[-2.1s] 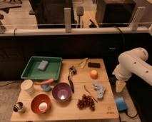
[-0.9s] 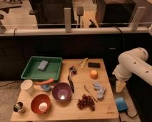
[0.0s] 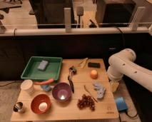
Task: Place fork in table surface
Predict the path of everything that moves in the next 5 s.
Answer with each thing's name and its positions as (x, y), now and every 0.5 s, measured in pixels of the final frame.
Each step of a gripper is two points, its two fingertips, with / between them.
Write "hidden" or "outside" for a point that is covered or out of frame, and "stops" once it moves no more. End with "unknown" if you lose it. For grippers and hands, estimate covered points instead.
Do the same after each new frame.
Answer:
robot's right gripper: (112, 90)/(107, 74) (107, 90)/(100, 74) (103, 90)/(96, 74) (100, 89)/(91, 74) (98, 89)/(89, 74) (96, 89)/(86, 75) (95, 89)/(84, 76) (94, 88)/(82, 76) (91, 89)/(79, 77) (89, 88)/(76, 78) (86, 90)/(73, 81)

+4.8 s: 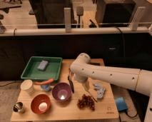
robot's right gripper: (87, 89)/(74, 79) (85, 91)/(72, 82) (85, 94)/(71, 85) (85, 95)/(71, 87) (88, 91)/(73, 85) (88, 88)/(73, 86) (93, 88)/(78, 87) (92, 89)/(81, 88) (90, 90)/(81, 90) (90, 90)/(81, 91) (87, 91)/(85, 91)

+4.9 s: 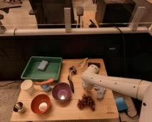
metal fork: (89, 95) (88, 95) (86, 93) (85, 90) (86, 88) (87, 83) (86, 82) (86, 82) (86, 83) stops
bunch of red grapes: (86, 103) (84, 102) (82, 101) stops
robot's right gripper: (88, 91)/(84, 91) (86, 91)/(85, 91) (85, 86)/(83, 86) (83, 82)/(82, 82) (84, 80)/(82, 80) (83, 77)/(82, 78) (84, 74)/(82, 74) (83, 76)/(82, 76) (85, 77)/(78, 78) (88, 77)/(74, 78) (89, 77)/(75, 78)

